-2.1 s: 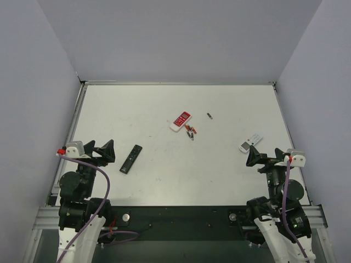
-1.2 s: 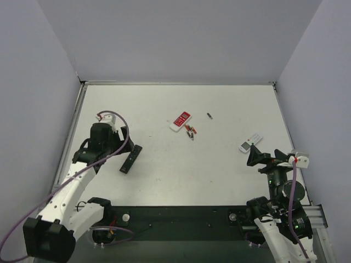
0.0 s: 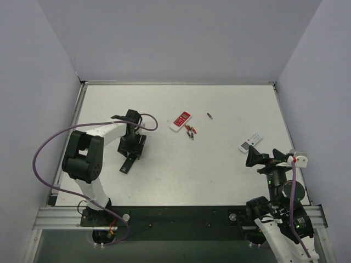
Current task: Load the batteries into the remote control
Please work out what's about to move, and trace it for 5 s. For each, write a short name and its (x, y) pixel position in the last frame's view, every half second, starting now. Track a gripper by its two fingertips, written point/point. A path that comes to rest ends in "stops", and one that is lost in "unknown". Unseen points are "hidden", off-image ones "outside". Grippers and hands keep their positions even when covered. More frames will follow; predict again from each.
black remote control: (131, 159) (133, 160) (147, 155) (160, 150) (164, 149) (163, 149) (166, 150) (168, 151) (168, 150) (168, 149) (165, 149)
robot's left gripper: (126, 156)/(138, 159) (129, 157)/(138, 159) (143, 148)/(151, 149) (159, 147)/(164, 148) (165, 146)/(167, 149) (164, 145)/(165, 149) (156, 145)/(161, 150) (158, 151)/(166, 151) (160, 150)/(167, 147) (162, 146)/(166, 144) (159, 143)/(160, 142)
robot's right gripper: (250, 145)/(273, 148) (251, 145)/(273, 148) (245, 143)/(266, 145) (195, 150)/(209, 146) (166, 164)/(173, 155) (164, 166)/(164, 161) (168, 165)/(171, 159) (173, 162)/(178, 157) (171, 160)/(177, 155) (171, 160)/(176, 155) (169, 163)/(180, 153)

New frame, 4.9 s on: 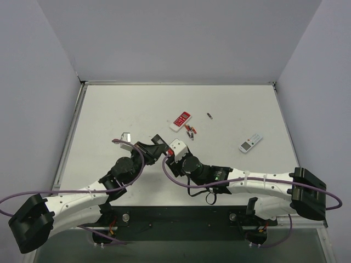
black remote control: (167, 149) (155, 151) (158, 153) (159, 154) (153, 147) (147, 144) (144, 148) (143, 150) stops
black battery cover: hidden (163, 159) (166, 162) (167, 164) (162, 157) (157, 153) (154, 156) hidden hidden hidden hidden
robot's left gripper: (162, 144)/(164, 143) (151, 145)/(152, 144) (157, 147)/(157, 147) (157, 147)/(158, 147) (150, 140)/(151, 140) (143, 139)/(144, 138) (141, 144)/(142, 143) stops
robot's right gripper: (170, 162)/(178, 154) (173, 155)/(186, 145) (166, 162)/(173, 155) (164, 161)/(167, 159) (164, 161)/(166, 159) (166, 169)/(175, 161) (157, 160)/(170, 145) (148, 161)/(159, 147) (147, 162)/(155, 151) (148, 160)/(153, 154) (149, 162)/(154, 156)

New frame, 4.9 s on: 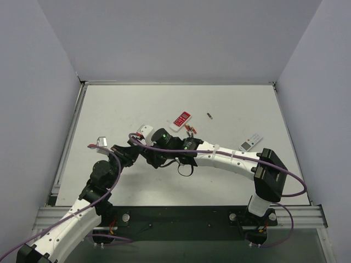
black remote control: (143, 151) (144, 152) (142, 152) (144, 151) (139, 149) (139, 151) (142, 156) (143, 158) stops
robot's left gripper: (139, 145)/(140, 144) (139, 145)/(140, 144) (138, 145)/(139, 144) (138, 146)/(139, 144) (134, 143)/(135, 142) (135, 146)/(136, 145) (139, 150)/(140, 150) (140, 152)/(141, 152) stops
robot's right gripper: (149, 162)/(154, 155) (150, 162)/(155, 156) (150, 162)/(155, 156) (152, 162)/(156, 156) (166, 168)/(172, 162) (192, 162)/(198, 159) (197, 164)/(206, 161) (194, 159)/(214, 155) (193, 133)/(207, 134) (192, 134)/(198, 134) (193, 135)/(196, 135)

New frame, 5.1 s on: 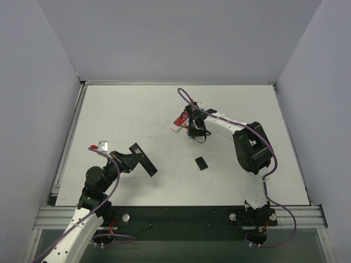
robot's right gripper: (193, 135)/(196, 135) (192, 137)/(195, 137) (193, 137)/(195, 137) (192, 146)/(194, 146) (176, 154)/(178, 153) (165, 162)/(167, 160) (159, 164)/(161, 162) (157, 164)/(158, 163) (155, 163)/(156, 162) stops

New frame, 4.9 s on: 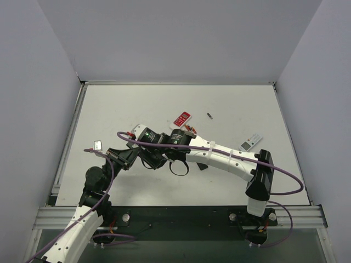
robot's right gripper: (155, 162)/(156, 160) (155, 163)/(157, 161) (155, 163)/(157, 161) (156, 163)/(158, 160) (157, 162)/(159, 160) (183, 156)/(185, 155) (183, 163)/(185, 162) (182, 163)/(186, 161) (183, 165)/(186, 163) (185, 166)/(188, 165) (186, 166)/(188, 165)

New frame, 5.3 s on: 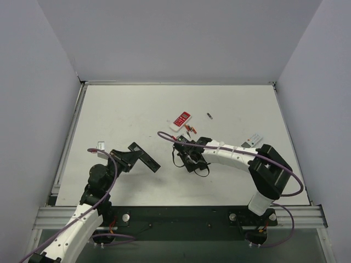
black remote control: (144, 157) (146, 155) (149, 156) stops
robot's left gripper: (140, 152)/(141, 151) (142, 149)/(143, 148) (147, 150)/(147, 150) stops
robot's right gripper: (191, 170)/(193, 169) (179, 163)/(181, 162) (169, 165)/(171, 163) (168, 168)/(170, 166) (166, 169)/(168, 167) stops

